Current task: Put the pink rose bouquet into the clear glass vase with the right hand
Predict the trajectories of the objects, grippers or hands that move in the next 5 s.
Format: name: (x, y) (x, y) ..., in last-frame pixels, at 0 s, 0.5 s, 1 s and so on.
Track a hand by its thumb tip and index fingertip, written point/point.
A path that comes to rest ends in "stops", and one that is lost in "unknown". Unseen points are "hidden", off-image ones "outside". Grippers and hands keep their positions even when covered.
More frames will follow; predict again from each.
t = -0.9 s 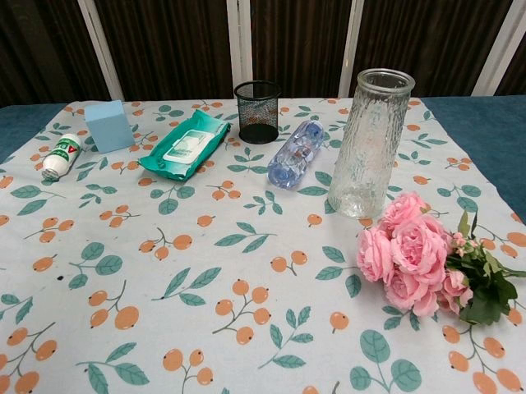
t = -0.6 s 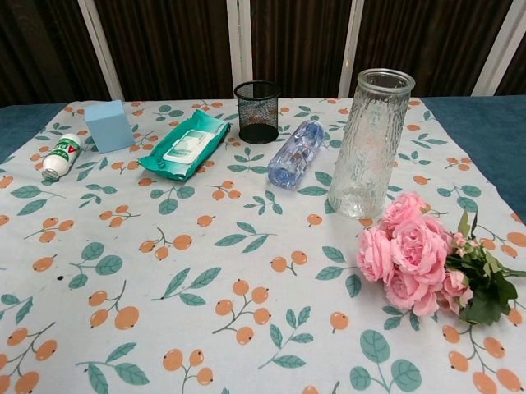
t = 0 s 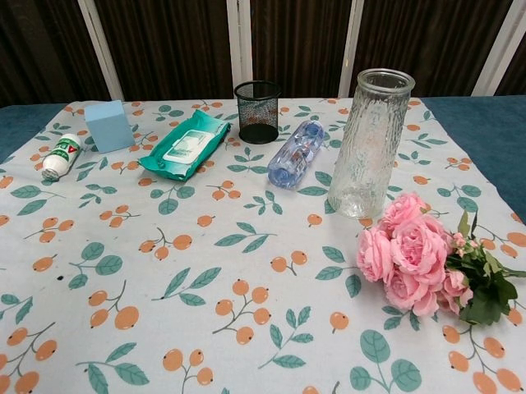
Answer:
pink rose bouquet: (436, 259) (436, 259) (436, 259) (436, 269) (448, 287) (480, 164) (487, 2) hidden hidden (472, 16) (429, 16)
five-fingered robot hand: outside outside (500, 285)/(445, 174) (450, 306)/(407, 218) (454, 290)/(421, 239) (516, 175)/(489, 142) outside outside outside outside outside

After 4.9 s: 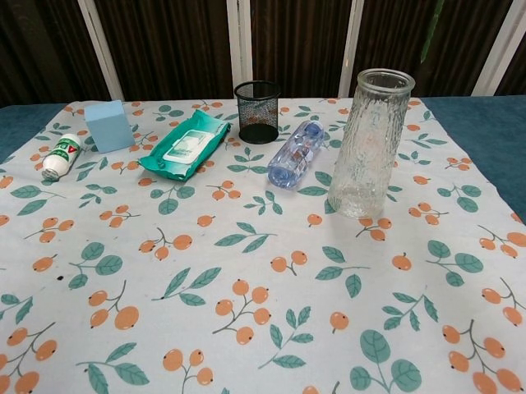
pink rose bouquet: (434, 16) (409, 16) (402, 17) (418, 18) (418, 23) (396, 33) (390, 39) (391, 43) (393, 46) (410, 46) (427, 46)
five-fingered robot hand: outside outside outside (421, 0)/(406, 0) (417, 0)/(403, 0) (397, 0)/(387, 0) (393, 0)/(385, 5) (399, 0)/(388, 12) (411, 0)/(397, 23) (426, 12)/(413, 40) (447, 38)/(437, 69)

